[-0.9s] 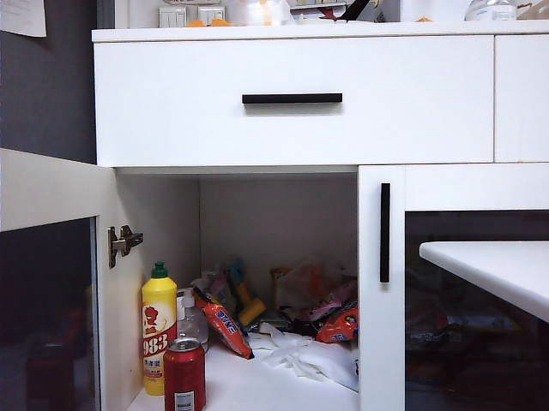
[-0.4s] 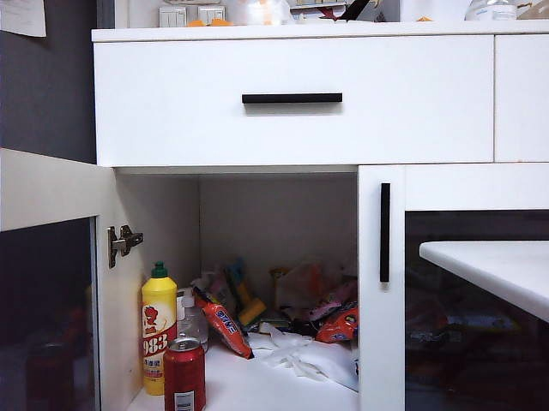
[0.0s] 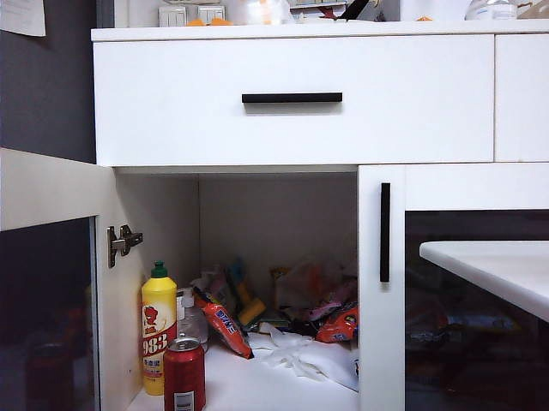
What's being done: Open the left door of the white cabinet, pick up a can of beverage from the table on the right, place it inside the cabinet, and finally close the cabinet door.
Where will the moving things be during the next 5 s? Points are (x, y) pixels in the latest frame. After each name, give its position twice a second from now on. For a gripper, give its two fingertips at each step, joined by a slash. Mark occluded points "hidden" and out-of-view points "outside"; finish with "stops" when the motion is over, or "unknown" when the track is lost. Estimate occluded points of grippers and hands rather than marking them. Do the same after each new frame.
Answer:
white cabinet door with glass panel: (50, 284) (50, 284) (50, 284) (50, 284) (104, 283) (160, 284) (219, 287) (227, 288) stops
robot's left gripper: outside outside outside outside outside (107, 172)/(108, 172) (192, 173)/(192, 173) (224, 210)/(225, 209) (260, 194)/(260, 194) (278, 200)/(278, 200) (276, 162)/(277, 162)

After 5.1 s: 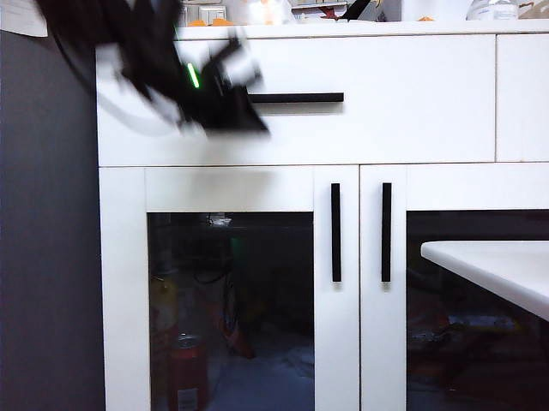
robot's left gripper: (270, 140)/(270, 139) outside outside outside outside outside outside outside outside outside outside
robot's right gripper: outside outside outside outside/(533, 33) (512, 199)/(515, 200) (512, 185)/(515, 186) outside outside outside outside outside

